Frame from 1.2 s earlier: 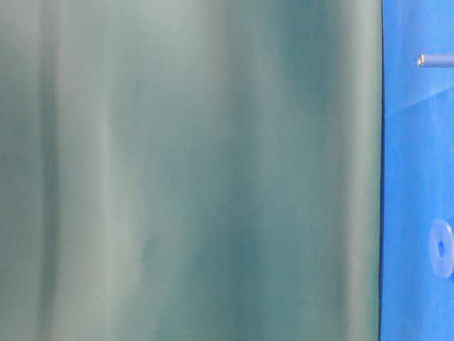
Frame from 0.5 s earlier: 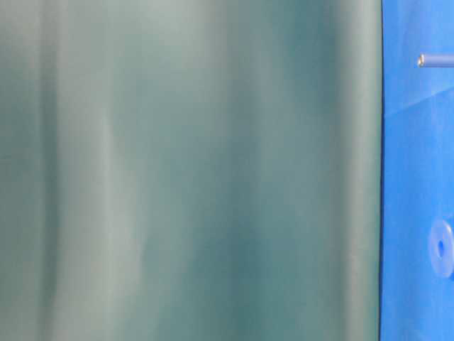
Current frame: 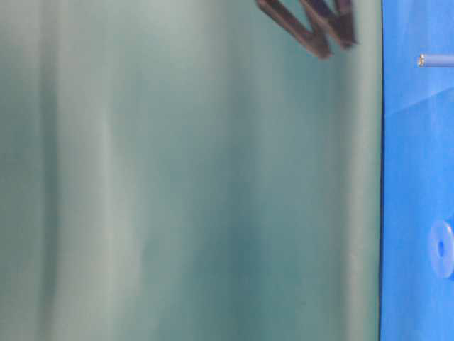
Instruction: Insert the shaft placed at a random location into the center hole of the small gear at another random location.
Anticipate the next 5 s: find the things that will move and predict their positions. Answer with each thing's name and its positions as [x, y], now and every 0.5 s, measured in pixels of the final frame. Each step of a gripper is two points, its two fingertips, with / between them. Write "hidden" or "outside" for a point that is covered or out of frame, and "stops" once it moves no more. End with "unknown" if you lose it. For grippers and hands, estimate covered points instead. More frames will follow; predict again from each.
light blue shaft with metal tip: [447, 60] [447, 60] [447, 60] [446, 60] [408, 63] [372, 68] [369, 155] [369, 217] [389, 249] [416, 249] [427, 249]
black robot gripper: [350, 45]/[325, 55] [419, 67]/[390, 67] [435, 67]/[412, 67] [426, 68]/[418, 68] [387, 71]/[380, 71] [349, 75]/[343, 76] [346, 163]/[342, 163] [345, 226]/[343, 224] [364, 259]/[362, 257] [392, 261]/[389, 259] [406, 260]/[403, 258]

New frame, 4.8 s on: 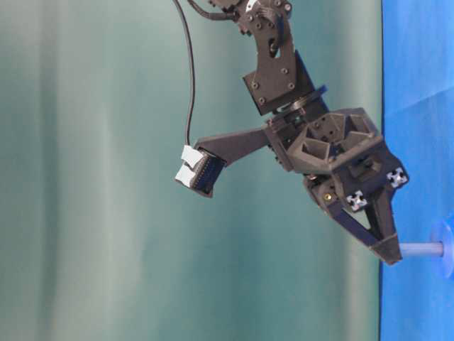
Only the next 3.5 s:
light blue shaft with metal tip: [418, 249] [439, 248] [453, 247] stops
black robot gripper: [394, 261]/[392, 259] [421, 259]/[418, 256] [438, 257]/[434, 255] [432, 261]/[425, 255] [402, 263]/[391, 252] [350, 255]/[344, 245] [340, 179]/[325, 174] [337, 118]/[319, 120]

